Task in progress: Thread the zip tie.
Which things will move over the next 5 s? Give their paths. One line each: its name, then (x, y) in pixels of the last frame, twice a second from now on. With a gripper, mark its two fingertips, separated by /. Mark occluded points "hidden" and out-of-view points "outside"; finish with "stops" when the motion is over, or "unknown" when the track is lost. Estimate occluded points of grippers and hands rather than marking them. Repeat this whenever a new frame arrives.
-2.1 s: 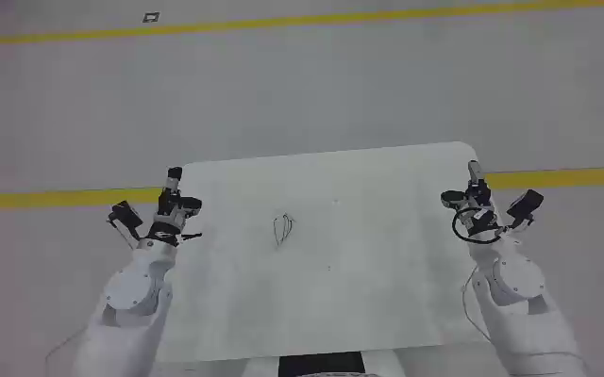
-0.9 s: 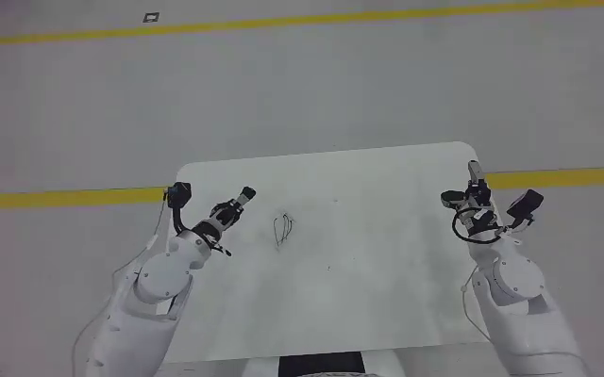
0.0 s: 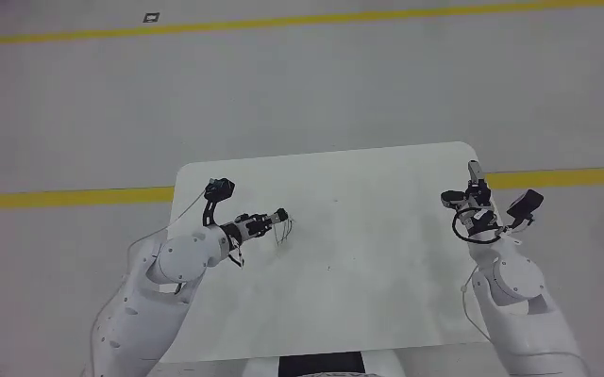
robot's left gripper: (247, 224)/(286, 213) (252, 218)/(296, 216) (240, 222)/(287, 223) (252, 219)/(300, 225) (249, 219)/(297, 224) (255, 214)/(302, 223) (255, 214)/(302, 223) (255, 214)/(302, 223) (257, 216)/(305, 227) (259, 216)/(307, 226) (256, 220)/(303, 230)

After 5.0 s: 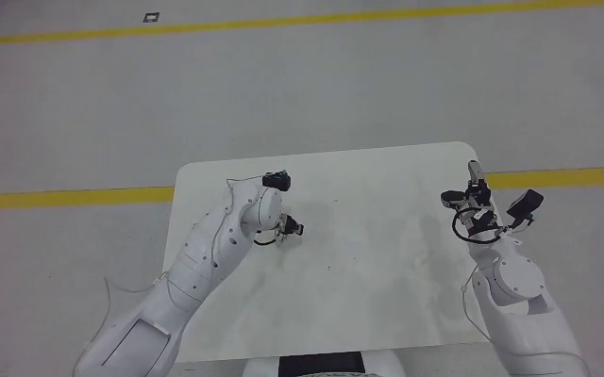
robot's left gripper: (256, 220)/(303, 230) (267, 221)/(293, 226) (276, 224)/(286, 225) (279, 228)/(288, 230) (281, 232)/(289, 234) (281, 232)/(289, 234) (285, 232)/(286, 232) (279, 230)/(292, 233) (283, 230)/(289, 232) stops

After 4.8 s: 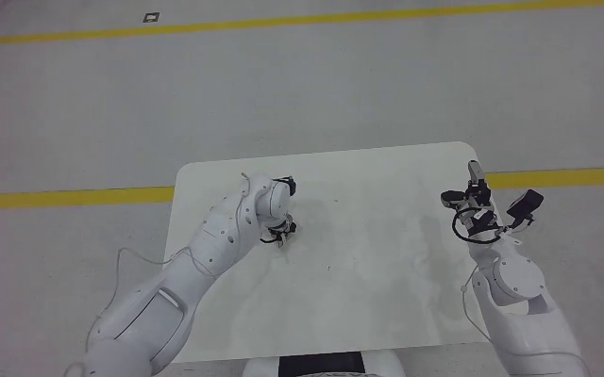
black zip tie: (287, 228) (287, 228) (287, 228) (285, 227) (283, 225) (278, 222) (269, 220) (258, 218) (247, 216) stops
robot's left gripper: (284, 231)/(285, 231) (282, 231)/(287, 232) (284, 232)/(284, 232) (282, 227)/(282, 227) (277, 230)/(278, 230) (275, 226)/(276, 226) (265, 223)/(266, 223) (260, 219)/(260, 219) (238, 220)/(238, 221) (241, 224)/(241, 224) (242, 223)/(243, 223)

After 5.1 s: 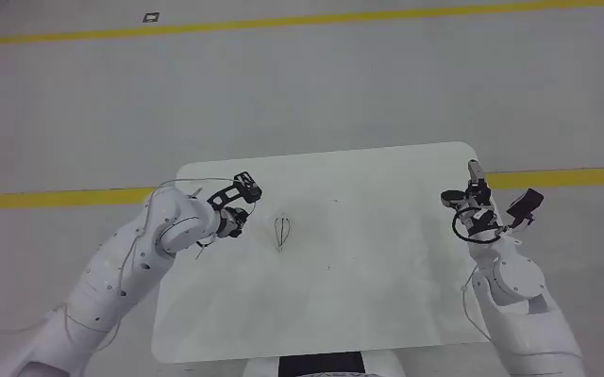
black zip tie: (249, 215) (250, 214) (252, 214) (265, 217) (269, 218) (274, 219) (284, 223) (289, 225) (293, 227) stops
robot's left gripper: (242, 220)/(242, 220) (243, 217)/(243, 217) (245, 218)/(245, 218) (259, 222)/(260, 223) (268, 226)/(268, 226) (277, 226)/(277, 226) (280, 228)/(280, 228) (290, 229)/(290, 230) (293, 234)/(293, 234) stops
robot's right gripper: (475, 159)/(448, 192) (404, 150)/(408, 185) (383, 154)/(395, 186) (383, 154)/(395, 186) (382, 154)/(394, 186) (329, 168)/(354, 187) (314, 186)/(333, 205) (303, 193)/(312, 216) (303, 192)/(304, 216) (306, 189)/(305, 215) (296, 195)/(295, 215)

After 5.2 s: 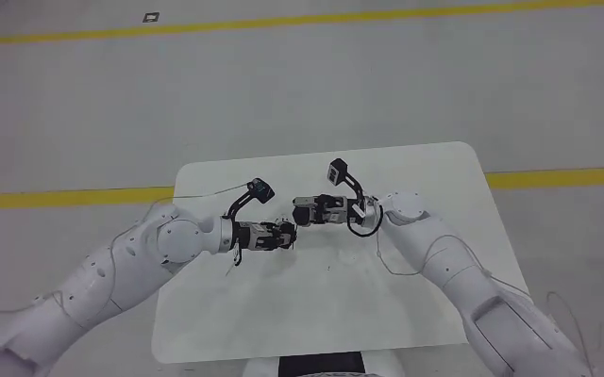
black zip tie: (295, 229) (295, 229) (295, 229) (296, 229) (296, 229) (296, 229) (296, 229) (295, 230) (296, 227) (297, 224) (302, 214)
robot's left gripper: (296, 236)/(296, 236) (296, 236)/(296, 236) (296, 236)/(296, 236) (296, 236)/(296, 236) (296, 236)/(296, 236) (296, 236)/(296, 236) (296, 236)/(296, 236) (296, 236)/(296, 236) (296, 236)/(296, 236) (295, 236)/(296, 237) (279, 225)/(303, 249)
robot's right gripper: (295, 200)/(294, 215) (294, 204)/(293, 214) (294, 207)/(293, 209) (296, 204)/(295, 210) (296, 208)/(296, 209) (296, 208)/(296, 208) (297, 205)/(296, 212) (296, 208)/(295, 213) (295, 211)/(295, 212) (297, 207)/(297, 208) (306, 197)/(306, 198)

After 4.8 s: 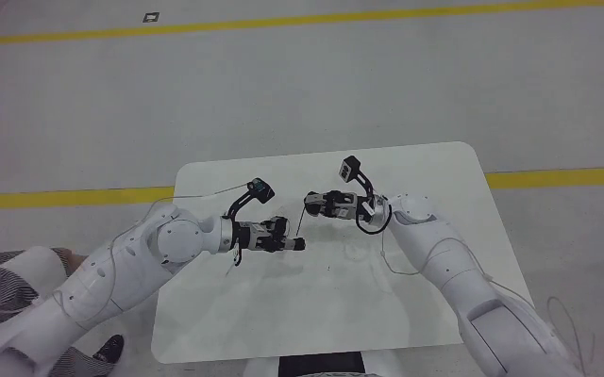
black zip tie: (302, 216) (303, 211) (314, 201) (313, 197) (311, 192) (308, 193) (302, 196) stops
robot's left gripper: (284, 228)/(303, 246) (278, 225)/(303, 249) (286, 224)/(302, 222) (288, 222)/(299, 212) (299, 214)/(298, 196) stops
robot's right gripper: (304, 200)/(304, 200) (307, 193)/(307, 194) (325, 182)/(324, 183) (328, 177)/(327, 178) (324, 178)/(323, 179) (319, 180)/(319, 180) (313, 185)/(313, 185) (313, 186)/(313, 187) (317, 185)/(316, 186) (310, 188)/(309, 189) (312, 190)/(312, 190)

